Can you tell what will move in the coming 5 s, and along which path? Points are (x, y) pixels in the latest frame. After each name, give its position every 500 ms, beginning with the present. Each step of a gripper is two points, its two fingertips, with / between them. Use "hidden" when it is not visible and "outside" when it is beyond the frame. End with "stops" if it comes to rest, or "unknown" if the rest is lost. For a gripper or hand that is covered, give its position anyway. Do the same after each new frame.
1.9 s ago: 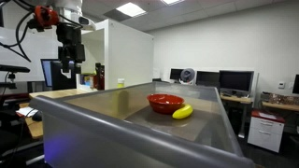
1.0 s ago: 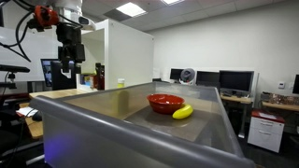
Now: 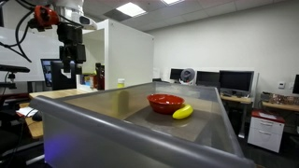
gripper: (78, 74)/(68, 73) (84, 74)/(73, 72) (87, 73)/(76, 71) (84, 68)/(75, 65) (84, 58)/(74, 56) (84, 62)/(73, 60) (85, 60)/(73, 58) (90, 59)/(79, 58) (97, 61)/(86, 61) (101, 64)/(90, 63) (105, 64)/(95, 64)

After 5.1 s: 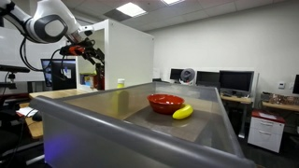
dark brown bottle: (98, 77) (98, 77) (99, 77) (96, 76) (92, 77) (86, 80) (85, 81) (91, 82) (97, 82) (102, 84) (106, 85)
gripper: (105, 65)/(95, 64) (105, 66)/(95, 66) (104, 68)/(97, 67) (100, 66)/(97, 66) (96, 66)/(93, 66) (91, 69)/(88, 68) (92, 69)/(88, 69) (97, 70)/(92, 69) (102, 67)/(96, 67) (106, 68)/(100, 67) (110, 70)/(104, 69)

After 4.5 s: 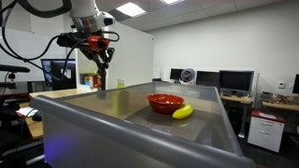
dark brown bottle: (102, 84) (106, 85) (110, 86) (113, 87) stops
gripper: (107, 68)/(100, 68) (111, 70)/(104, 70) (116, 75)/(110, 74) (119, 77)/(112, 76) (121, 66)/(108, 65) (106, 59)/(92, 55) (83, 71)/(73, 64) (77, 77)/(65, 72) (81, 77)/(68, 73) (85, 79)/(72, 76) (88, 78)/(76, 76)

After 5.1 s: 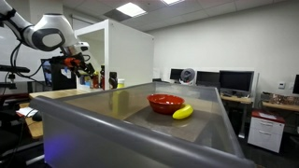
red labelled can: (94, 82) (95, 82) (95, 82) (95, 82) (95, 82) (95, 81) (94, 81) (91, 80) (86, 77) (86, 78) (86, 80)
gripper: (92, 79)/(80, 77) (100, 79)/(90, 78) (98, 79)/(88, 77) (95, 79)/(86, 76) (95, 81)/(86, 77) (96, 81)/(89, 78) (97, 80)/(91, 78) (94, 80)/(88, 79) (92, 75)/(83, 74) (89, 76)/(77, 75) (91, 78)/(78, 78)

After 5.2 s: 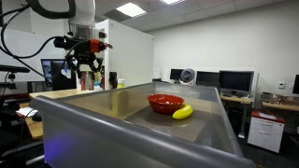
red labelled can: (87, 81) (90, 82) (88, 84) (89, 86) (90, 87) (92, 86) (89, 87) (88, 88) (86, 86) (81, 84) (76, 81)
gripper: (93, 79)/(81, 78) (96, 80)/(86, 78) (91, 82)/(84, 80) (88, 87)/(85, 83) (90, 88)/(90, 84) (92, 88)/(89, 85) (92, 88)/(85, 86) (92, 90)/(82, 89) (92, 85)/(80, 85) (88, 81)/(75, 82) (81, 79)/(68, 79)

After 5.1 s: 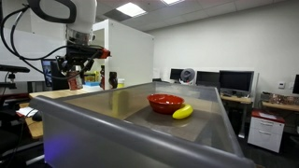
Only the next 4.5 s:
red labelled can: (75, 80) (75, 80) (76, 84) (77, 87) (78, 90) (79, 92) stops
gripper: (81, 78)/(68, 79) (80, 77)/(68, 78) (82, 81)/(71, 82) (82, 85)/(71, 87) (85, 87)/(74, 89) (86, 91)/(75, 92) (91, 91)/(74, 91) (94, 84)/(73, 82) (88, 76)/(68, 73) (85, 78)/(68, 76)

